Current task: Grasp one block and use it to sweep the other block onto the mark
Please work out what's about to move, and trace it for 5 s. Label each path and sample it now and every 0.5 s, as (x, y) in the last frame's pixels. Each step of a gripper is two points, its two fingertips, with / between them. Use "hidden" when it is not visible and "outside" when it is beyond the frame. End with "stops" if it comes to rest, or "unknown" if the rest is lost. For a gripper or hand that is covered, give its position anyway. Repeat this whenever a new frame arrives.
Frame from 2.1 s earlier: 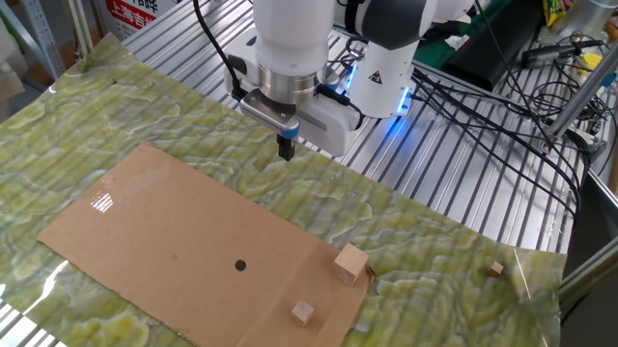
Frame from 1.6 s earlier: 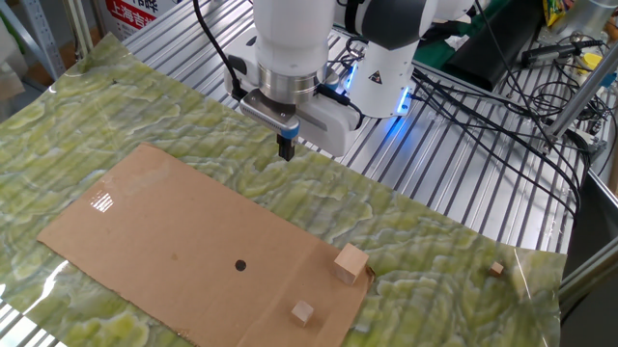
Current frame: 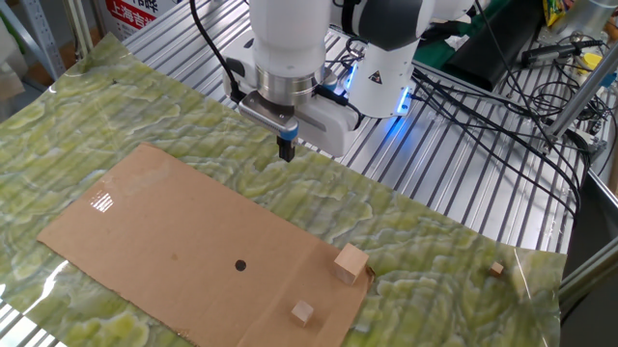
gripper: (286, 157)/(286, 157) (286, 162)/(286, 162) (285, 163)/(285, 163) (282, 167)/(282, 167) (286, 173)/(286, 173) (295, 180)/(295, 180) (294, 179)/(294, 179) (294, 180)/(294, 180) (294, 179)/(294, 179) (292, 185)/(292, 185) (304, 203)/(304, 203)

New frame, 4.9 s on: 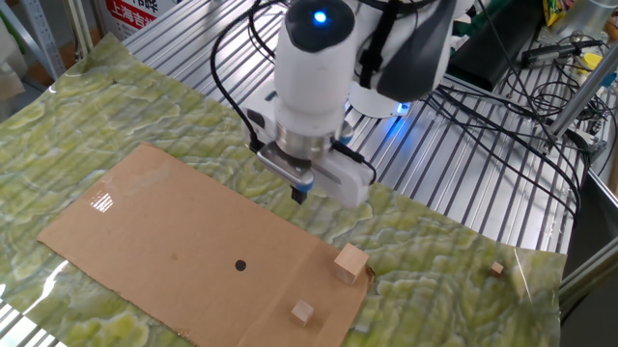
gripper: (300, 199)/(300, 199) (315, 212)/(315, 212) (316, 213)/(316, 213) (317, 214)/(317, 214) (341, 226)/(341, 226) (354, 245)/(354, 245) (349, 251)/(349, 251) (351, 249)/(351, 249) (347, 258)/(347, 258) stops

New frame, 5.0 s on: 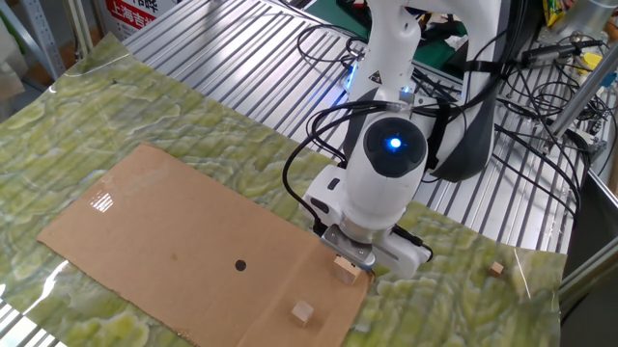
gripper: (347, 259)/(347, 259) (347, 259)/(347, 259) (341, 255)/(354, 263) (331, 251)/(370, 275) stops

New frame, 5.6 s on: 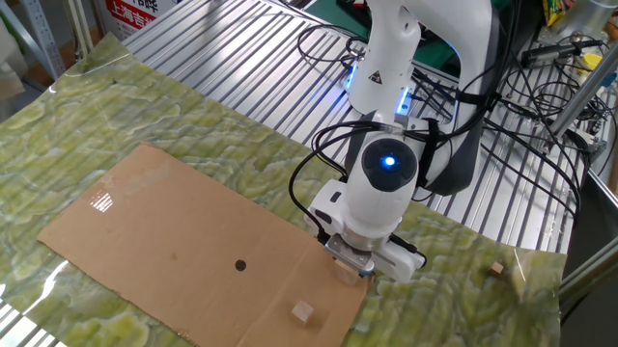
large wooden block: (351, 265) (355, 266) (360, 278) (365, 294) (352, 317) (340, 330) (325, 328) (318, 326) hidden hidden hidden
gripper: (340, 259)/(360, 272) (345, 259)/(365, 271) (358, 265)/(380, 279) (354, 286)/(377, 301) (346, 302)/(370, 318) (336, 317)/(359, 334) (327, 322)/(350, 338) (322, 321)/(345, 337) (322, 320)/(344, 337) (318, 333)/outside (317, 333)/outside

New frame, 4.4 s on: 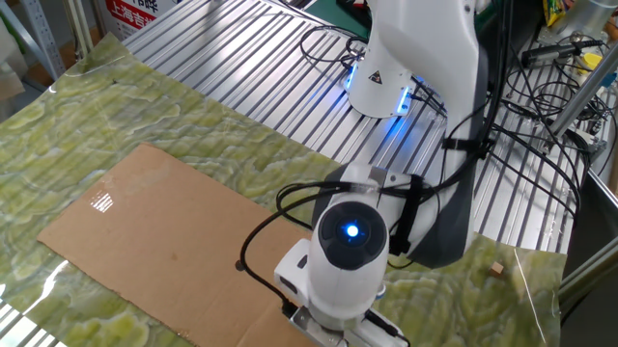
gripper: (319, 327)/(341, 344) (318, 334)/outside (316, 329)/(337, 345) (317, 325)/(338, 342) (310, 319)/(331, 336) (300, 311)/(321, 327) (298, 309)/(319, 326) (305, 315)/(327, 330) (293, 311)/(314, 325) (286, 301)/(307, 315) (287, 299)/(308, 314)

